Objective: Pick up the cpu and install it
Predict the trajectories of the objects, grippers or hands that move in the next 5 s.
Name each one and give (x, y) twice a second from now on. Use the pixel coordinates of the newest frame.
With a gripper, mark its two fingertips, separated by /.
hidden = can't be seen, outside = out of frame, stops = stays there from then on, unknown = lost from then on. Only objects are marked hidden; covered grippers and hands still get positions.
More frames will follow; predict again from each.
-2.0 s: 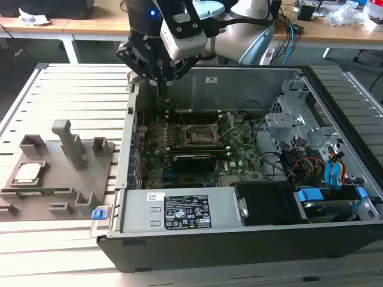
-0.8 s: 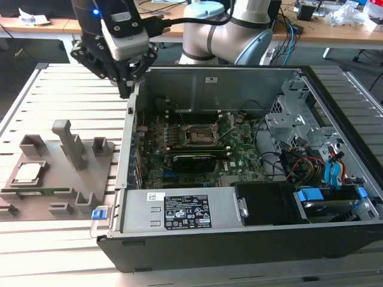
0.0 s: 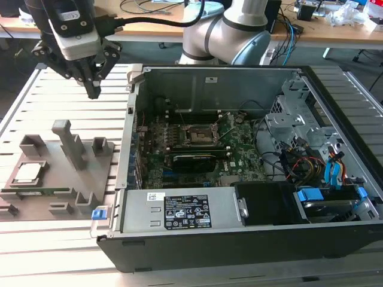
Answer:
black robot gripper: (92, 98)/(96, 97) (73, 98)/(77, 98) (57, 98)/(62, 98) (43, 99)/(47, 98) (29, 99)/(33, 99) outside outside outside outside outside outside

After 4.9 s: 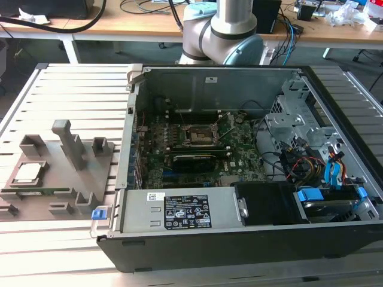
black robot gripper: outside outside outside (0, 103)/(3, 103) (0, 105)/(4, 104) (0, 107)/(5, 107) (0, 109)/(6, 108) (0, 109)/(6, 109) (0, 111)/(7, 110) stops

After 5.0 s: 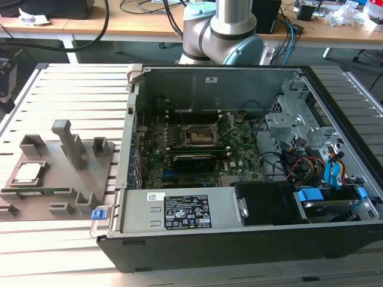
black robot gripper: (0, 113)/(8, 112) (0, 118)/(9, 117) (0, 122)/(10, 122) (0, 127)/(11, 127) (1, 132)/(13, 132) (4, 137)/(16, 137) (6, 143)/(18, 143) (9, 148)/(21, 148) (11, 157)/(23, 157) (11, 161)/(23, 160) (10, 164)/(22, 164)

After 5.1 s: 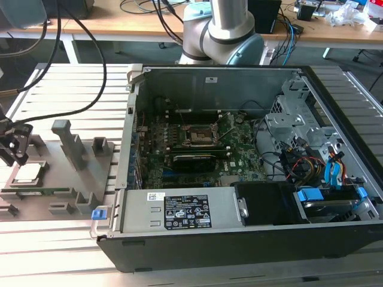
black robot gripper: (10, 165)/(22, 164) (8, 166)/(25, 165) (7, 167)/(29, 166) (5, 167)/(31, 166) (12, 174)/(38, 173) (14, 176)/(40, 175) (14, 175)/(41, 175) (10, 173)/(42, 173) (10, 175)/(42, 174) stops

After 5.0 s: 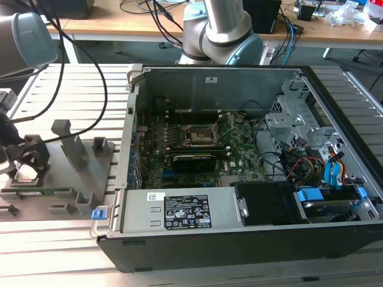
silver square CPU: (28, 172) (27, 172) (26, 172) (26, 172) (25, 170) (23, 168) (21, 166) (19, 163) (16, 161) (13, 158) (10, 154)
black robot gripper: (12, 177)/(42, 176) (14, 177)/(41, 176) (14, 177)/(40, 176) (14, 177)/(40, 176) (13, 175)/(39, 174) (11, 173)/(37, 172) (10, 171)/(35, 170) (7, 168)/(33, 168) (5, 166)/(31, 165) (2, 163)/(29, 162) (0, 159)/(25, 158)

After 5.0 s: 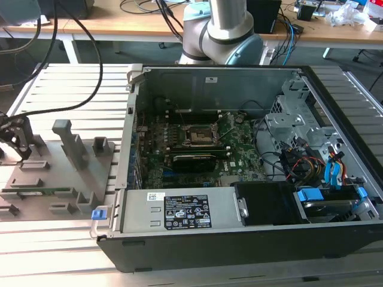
silver square CPU: (10, 154) (6, 151) (4, 148) (3, 146) (2, 145) (1, 144) (1, 143) (0, 141) hidden hidden hidden
black robot gripper: (0, 159)/(25, 158) (0, 155)/(22, 154) (0, 152)/(20, 151) (0, 150)/(19, 149) (0, 149)/(17, 148) (0, 147)/(16, 147) (0, 146)/(15, 146) (0, 145)/(14, 144) (0, 141)/(11, 140) (0, 136)/(7, 135) (0, 131)/(4, 130)

